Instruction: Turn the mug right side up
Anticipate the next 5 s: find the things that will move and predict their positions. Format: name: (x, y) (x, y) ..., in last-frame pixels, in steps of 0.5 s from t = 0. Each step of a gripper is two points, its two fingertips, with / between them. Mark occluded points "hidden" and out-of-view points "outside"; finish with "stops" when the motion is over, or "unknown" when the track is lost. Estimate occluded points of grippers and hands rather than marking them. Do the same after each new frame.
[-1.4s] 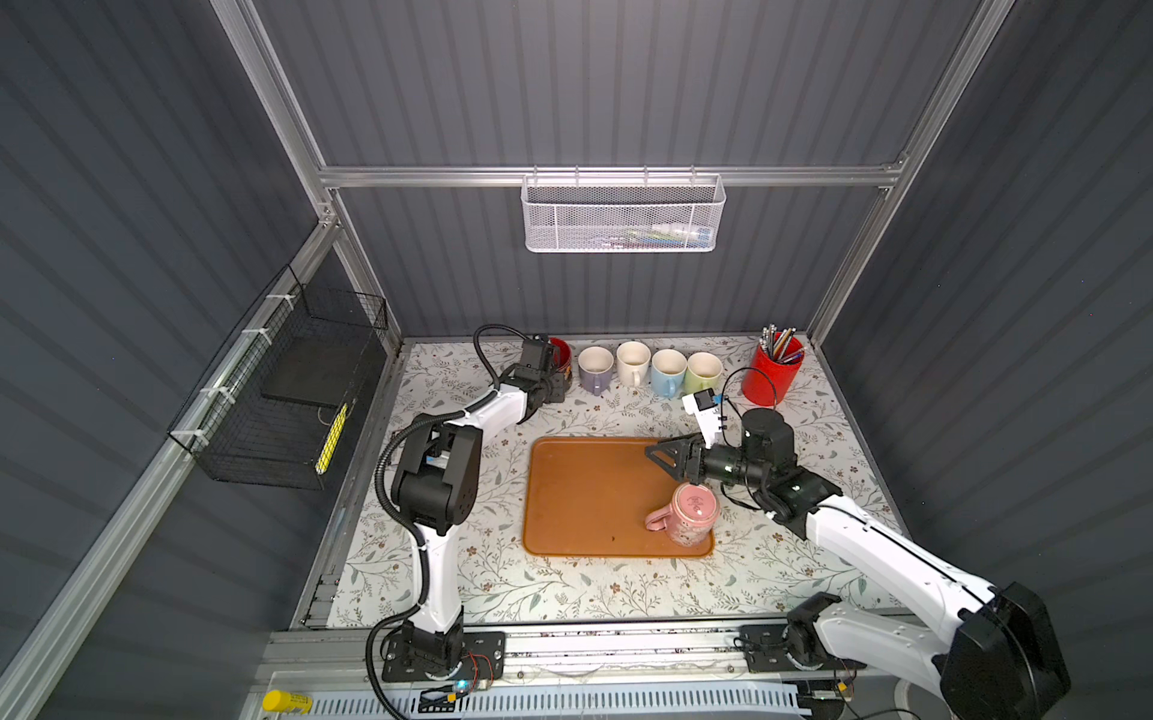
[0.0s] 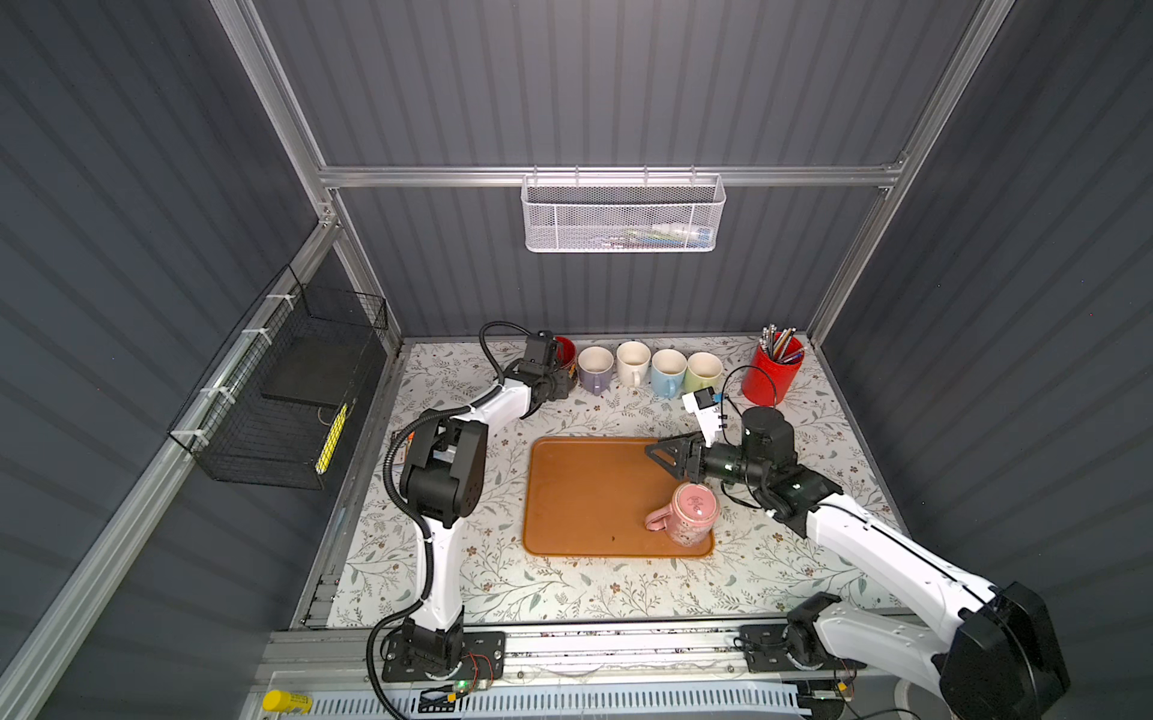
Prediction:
pink patterned mug: (688, 515) (688, 515) (688, 515) (688, 515) (687, 514) (682, 510) (671, 502) (650, 485) (639, 475) (641, 475) (654, 481)
robot's left gripper: (551, 380)/(557, 380) (550, 379)/(559, 379) (547, 365)/(564, 365) (530, 350)/(560, 349) (537, 391)/(579, 391) (526, 427)/(569, 426) (514, 450)/(558, 449) (530, 465)/(560, 465) (579, 491)/(592, 494) (608, 490)/(619, 492) (641, 506)/(652, 510)
robot's right gripper: (646, 449)/(658, 443) (647, 449)/(659, 443) (651, 451)/(664, 445) (666, 456)/(684, 454) (696, 480)/(721, 483) (692, 519)/(717, 528) (673, 506)/(696, 517) (651, 477)/(672, 488) (644, 461)/(664, 472) (652, 467)/(673, 477) (670, 473)/(693, 482)

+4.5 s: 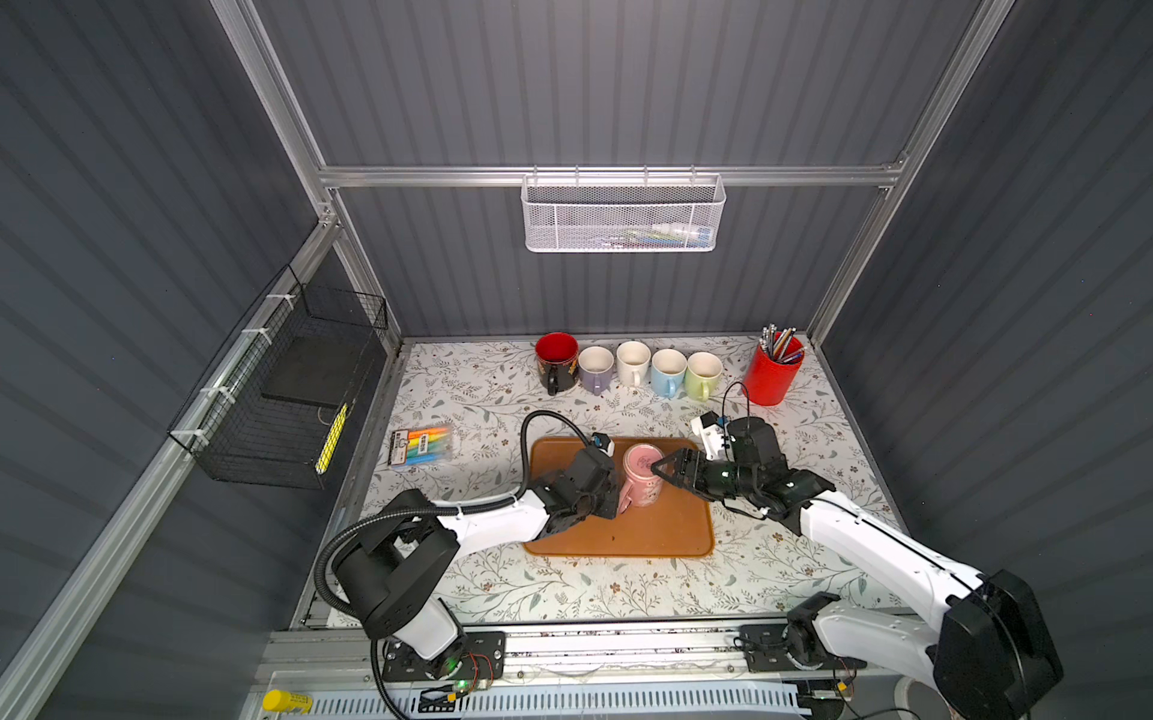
pink patterned mug: (641, 475) (654, 481) (656, 481) (652, 481) (652, 481) (652, 481) (652, 481) (652, 481) (652, 481) (650, 464) (650, 446)
robot's left gripper: (608, 490)/(619, 492) (641, 506)/(652, 510) (629, 488)/(645, 493) (582, 479)/(616, 488) (566, 482)/(603, 490) (560, 483)/(598, 491) (559, 484)/(598, 492) (558, 485)/(597, 493) (548, 484)/(596, 493) (540, 480)/(589, 487) (560, 476)/(606, 488)
robot's right gripper: (652, 467)/(673, 477) (670, 473)/(693, 482) (678, 484)/(706, 489) (660, 496)/(691, 496) (649, 498)/(678, 498) (647, 499)/(671, 499) (649, 499)/(669, 497) (654, 498)/(663, 497) (655, 497)/(664, 496) (655, 480)/(664, 479) (652, 472)/(659, 471)

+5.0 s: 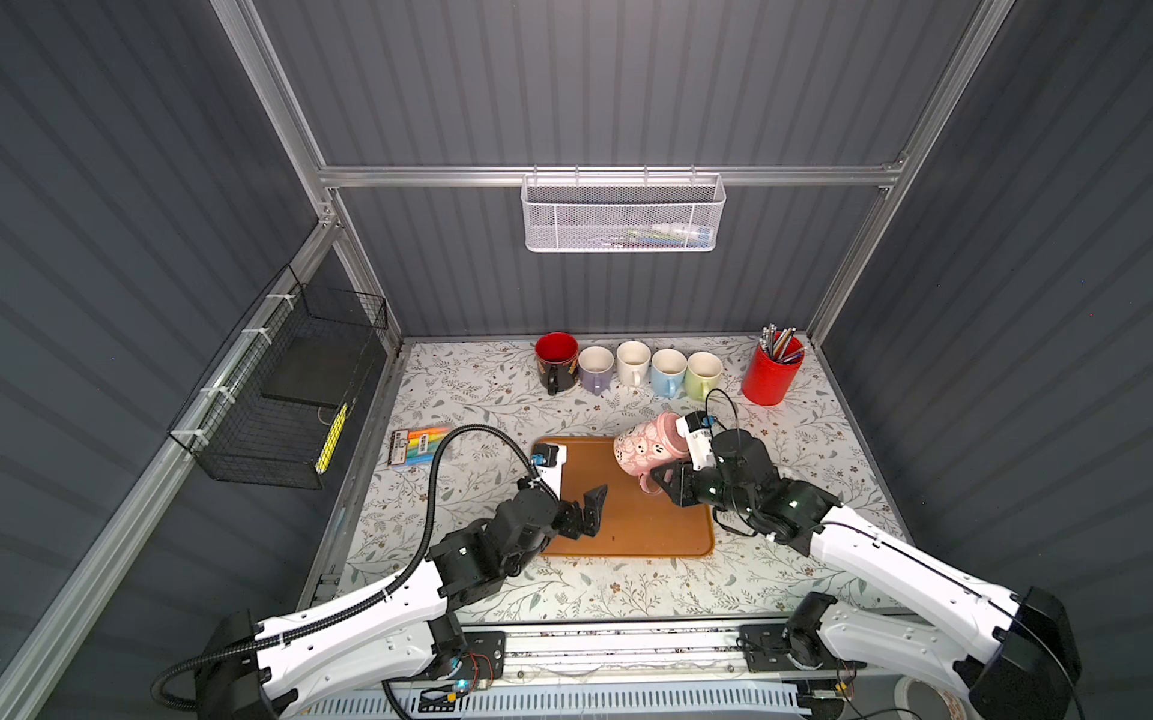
pink patterned mug: (650, 446) (654, 434) (651, 416) (643, 413) (641, 410) (641, 409) (642, 407) (638, 407) (620, 419) (594, 436) (563, 435)
robot's left gripper: (560, 476)/(606, 488) (580, 472)/(612, 484) (607, 469)/(629, 478) (619, 450)/(630, 454) (630, 445)/(637, 448) (635, 443)/(640, 446) (637, 444)/(640, 445) (634, 441)/(637, 442) (610, 441)/(614, 442) (586, 455)/(591, 455) (557, 453)/(565, 453)
robot's right gripper: (652, 472)/(659, 471) (654, 462)/(658, 462) (648, 440)/(650, 441) (640, 438)/(641, 439) stops

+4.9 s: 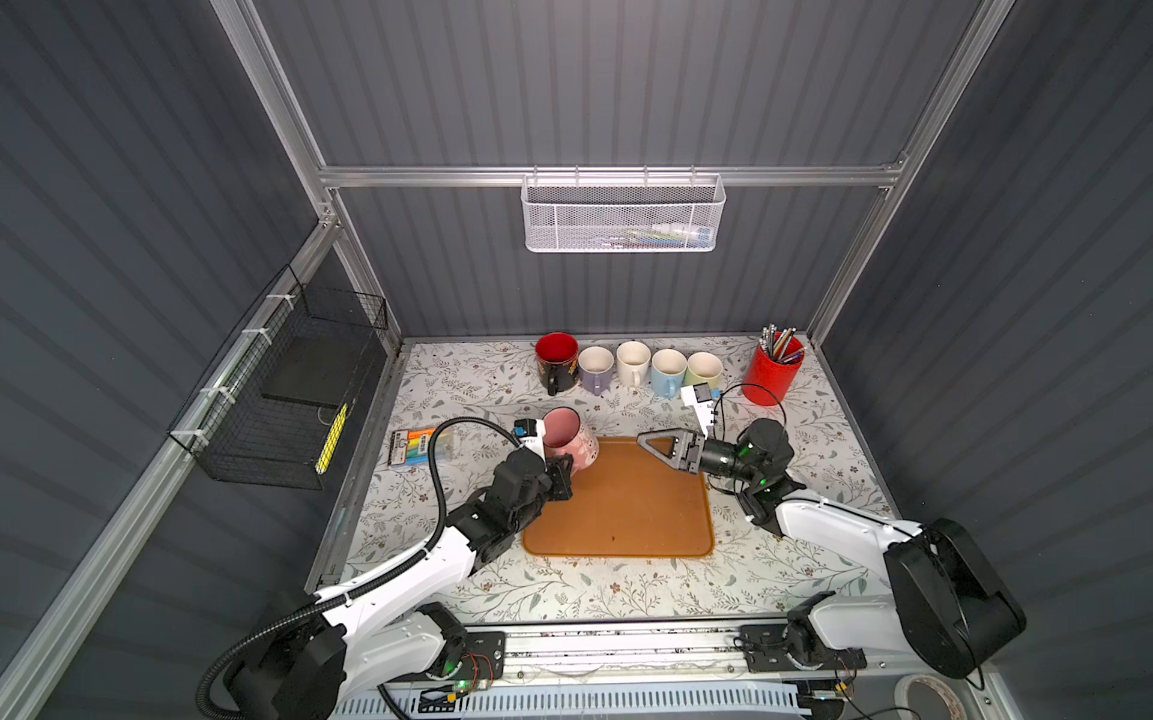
pink patterned mug: (569, 439) (536, 419) (510, 399) (505, 385) (506, 375) (510, 371) stops
robot's left gripper: (563, 457)/(570, 457) (532, 439)/(541, 439) (504, 419)/(513, 418) (502, 403)/(510, 402) (500, 386)/(508, 385) (504, 381)/(511, 381) (509, 376)/(516, 375) (510, 375)/(517, 375) (509, 372)/(519, 372) (503, 364)/(523, 365) (485, 356)/(516, 356)
robot's right gripper: (638, 439)/(638, 438) (648, 443)/(652, 437) (656, 450)/(668, 443) (658, 456)/(678, 445) (660, 454)/(682, 444) (659, 454)/(681, 442) (658, 455)/(680, 440) (657, 457)/(679, 441) (658, 456)/(680, 440) (664, 456)/(686, 436) (683, 446)/(716, 432)

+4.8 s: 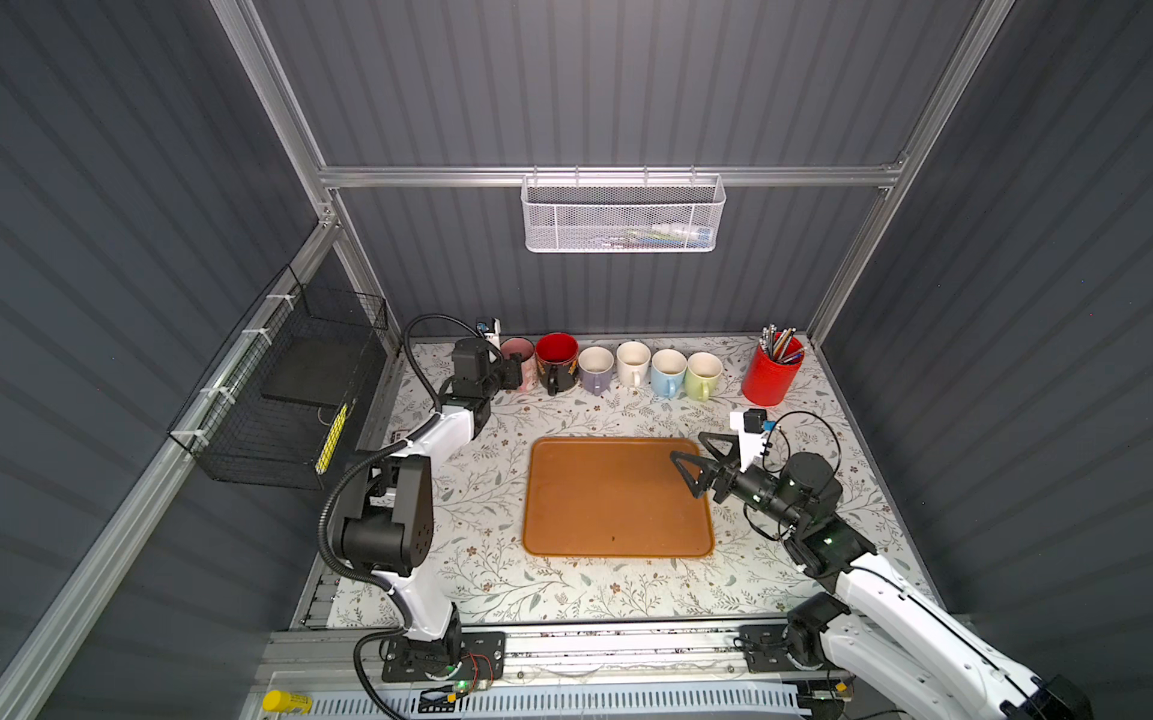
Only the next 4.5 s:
robot's left gripper: (492, 355)/(519, 355) (461, 369)/(506, 365) (437, 439)/(481, 427) (449, 435)/(492, 430) (452, 430)/(494, 429) (451, 453)/(494, 452) (449, 433)/(491, 431) stops
robot's right gripper: (673, 452)/(700, 434) (709, 448)/(751, 442) (735, 441)/(786, 446) (771, 431)/(820, 446) (765, 423)/(813, 435) (749, 442)/(798, 447) (757, 414)/(803, 419) stops

